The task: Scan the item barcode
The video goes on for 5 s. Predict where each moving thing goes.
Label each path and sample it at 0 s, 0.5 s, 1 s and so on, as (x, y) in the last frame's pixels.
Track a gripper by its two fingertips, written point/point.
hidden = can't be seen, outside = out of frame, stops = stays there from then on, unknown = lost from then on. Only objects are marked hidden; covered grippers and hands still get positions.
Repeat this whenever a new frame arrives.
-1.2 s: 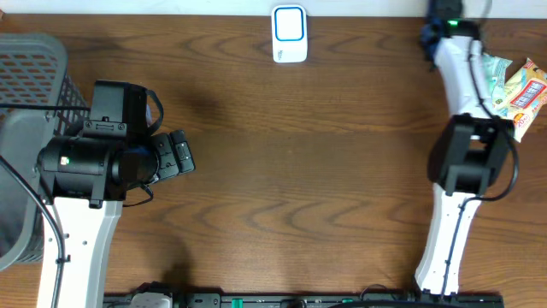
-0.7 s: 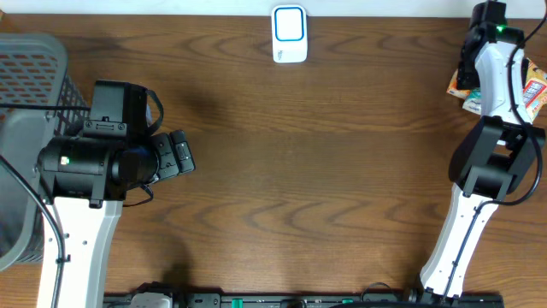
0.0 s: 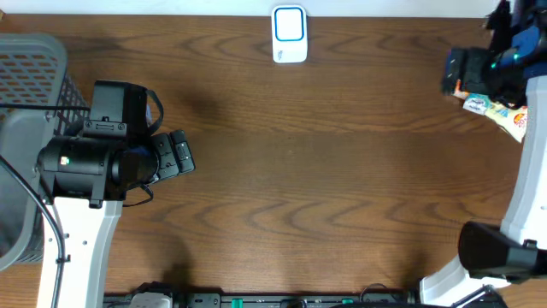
robot's right gripper: (444, 81)/(498, 90) (408, 151)/(462, 155) (400, 180)/(451, 185) (395, 161)/(445, 166) (362, 171)/(403, 161) (362, 184)/(403, 168) (371, 184)/(415, 170) (385, 178)/(432, 170) (392, 176)/(439, 173) stops

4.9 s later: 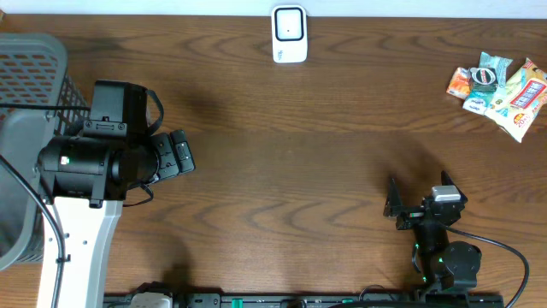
robot's left gripper: (132, 167)/(183, 155) (132, 167)/(183, 155) (139, 176)/(187, 167) (166, 169)/(209, 184) (152, 172)/(197, 179) (142, 173)/(188, 175) stops

